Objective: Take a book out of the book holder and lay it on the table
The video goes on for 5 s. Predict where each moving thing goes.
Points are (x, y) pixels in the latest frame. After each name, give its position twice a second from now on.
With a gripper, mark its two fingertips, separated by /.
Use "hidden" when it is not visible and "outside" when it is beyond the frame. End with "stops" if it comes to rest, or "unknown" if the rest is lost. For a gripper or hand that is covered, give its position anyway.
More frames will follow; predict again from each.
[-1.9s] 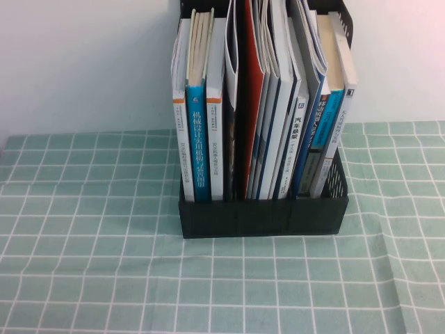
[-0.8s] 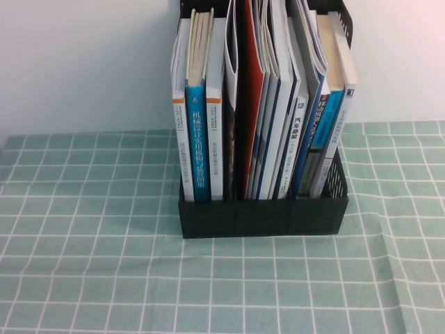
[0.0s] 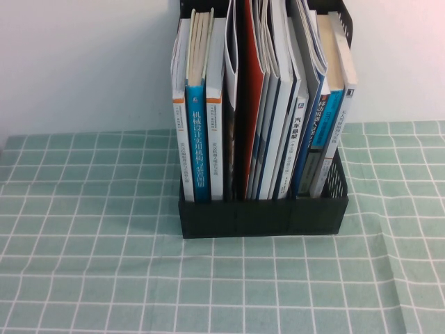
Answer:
robot's left gripper: outside (290, 103)/(290, 103) (407, 116)/(407, 116) (350, 102)/(350, 102) (330, 102)/(330, 102) (332, 98)/(332, 98) (314, 94)/(314, 94) (333, 92)/(333, 92) (342, 83)/(342, 83) (338, 90)/(338, 90) (332, 94)/(332, 94)
robot's right gripper: outside outside outside (432, 137)/(433, 137) (364, 123)/(384, 109) (343, 106)/(363, 96) (336, 115)/(355, 106) (331, 122)/(349, 112) (332, 120)/(351, 110) (337, 116)/(356, 107) (338, 120)/(358, 111)

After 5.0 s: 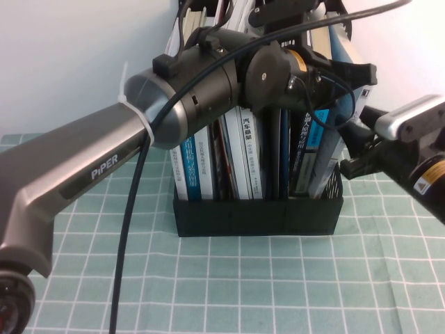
white paperback book: (339, 103) (341, 91) (343, 78) (365, 56) (328, 72) (296, 110) (267, 165) (239, 219) (238, 248) (244, 271) (251, 284)
robot's left gripper: (332, 94)/(332, 94) (332, 93)/(332, 93) (352, 69)/(352, 69) outside outside (22, 81)/(22, 81) (10, 171)/(10, 171) (8, 153)/(8, 153) (15, 157)/(15, 157) (17, 160)/(17, 160) (18, 172)/(19, 172)
robot's right gripper: (338, 120)/(358, 111) (327, 145)/(336, 141) (332, 121)/(341, 117) (384, 22)/(395, 16) outside (349, 122)/(354, 106) (270, 225)/(270, 211) (252, 216)/(252, 206) (244, 267)/(243, 257) (249, 305)/(247, 280) outside/(253, 309)

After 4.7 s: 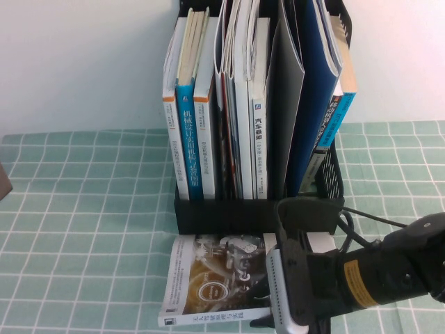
white paperback book: (247, 280) (254, 287) (261, 295) stops
robot's left gripper: (18, 169)/(18, 169) (18, 172)/(19, 172) outside outside (7, 192)/(8, 192) (49, 238)/(49, 238) (51, 240)/(51, 240) (12, 247)/(13, 247) (2, 325)/(2, 325) outside outside
robot's right gripper: (252, 322)/(249, 294) outside/(247, 317) (260, 111)/(261, 110) outside outside outside outside stops

